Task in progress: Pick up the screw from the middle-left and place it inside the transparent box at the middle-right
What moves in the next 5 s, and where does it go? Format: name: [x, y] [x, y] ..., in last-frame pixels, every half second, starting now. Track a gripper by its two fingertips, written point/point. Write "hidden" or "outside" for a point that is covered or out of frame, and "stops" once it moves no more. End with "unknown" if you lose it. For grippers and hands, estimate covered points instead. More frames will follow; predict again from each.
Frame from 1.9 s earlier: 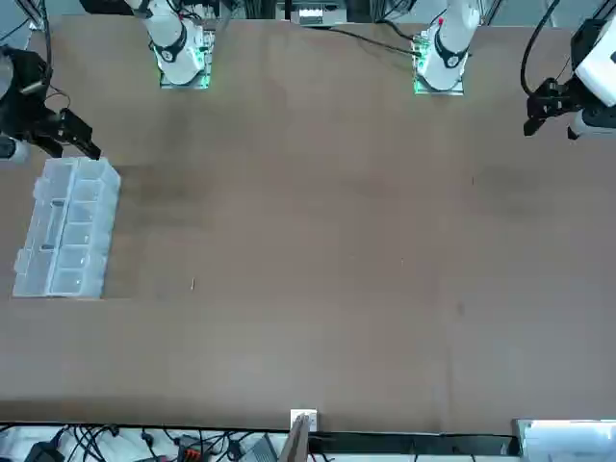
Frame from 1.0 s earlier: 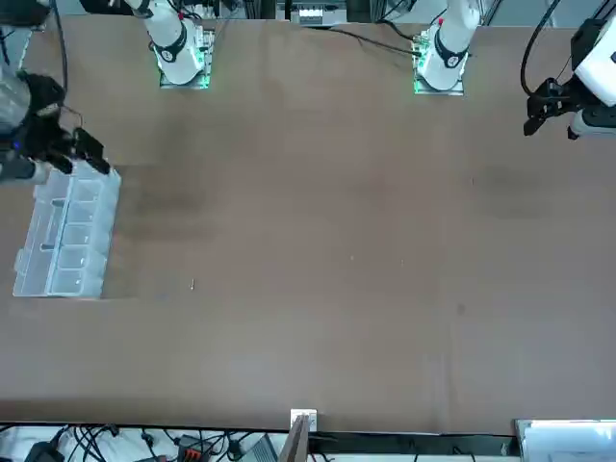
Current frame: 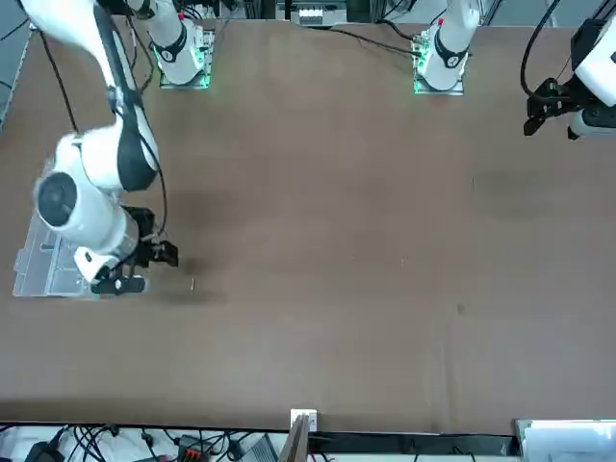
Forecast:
left gripper: [176, 266]/[145, 267] [187, 286]/[158, 287] [197, 294]/[170, 294] [203, 295]/[178, 295] [204, 295]/[180, 295] [205, 292]/[182, 292] [204, 289]/[184, 289] stops

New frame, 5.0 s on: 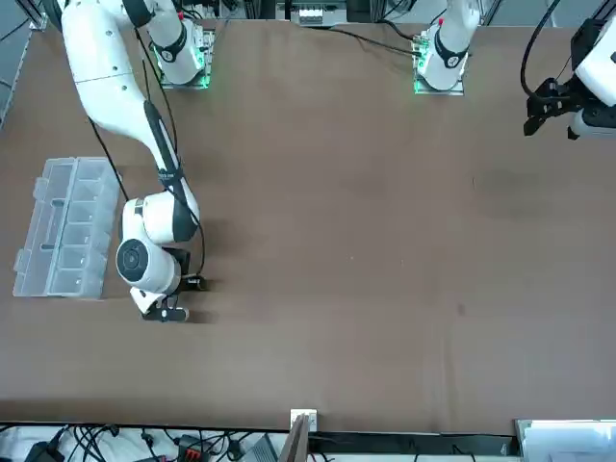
left gripper: [199, 288]/[187, 288] [198, 287]/[189, 287] [197, 287]/[191, 287] [196, 287]/[192, 287] [196, 287]/[192, 287] [196, 288]/[192, 288] [187, 288]/[182, 288] [147, 281]/[143, 281] [109, 265]/[105, 265] [80, 252]/[76, 252] [76, 244]/[72, 244]

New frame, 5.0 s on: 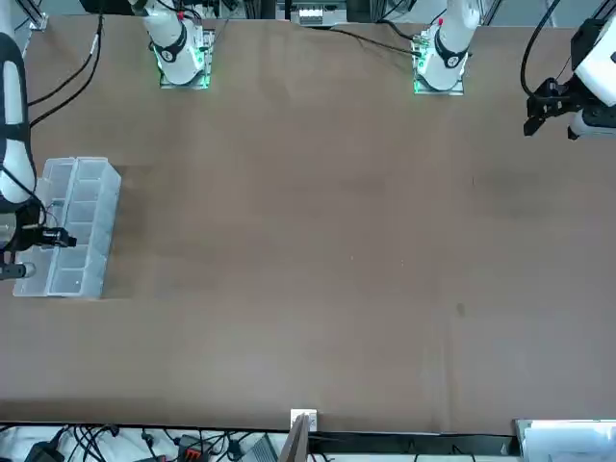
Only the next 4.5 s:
left gripper: [76, 244]/[72, 244] [77, 245]/[73, 245] [82, 245]/[69, 246] [77, 244]/[58, 246] [63, 237]/[35, 240] [39, 224]/[1, 228] [54, 194]/[15, 197] [69, 164]/[29, 166] [78, 147]/[37, 148] [79, 142]/[39, 144]

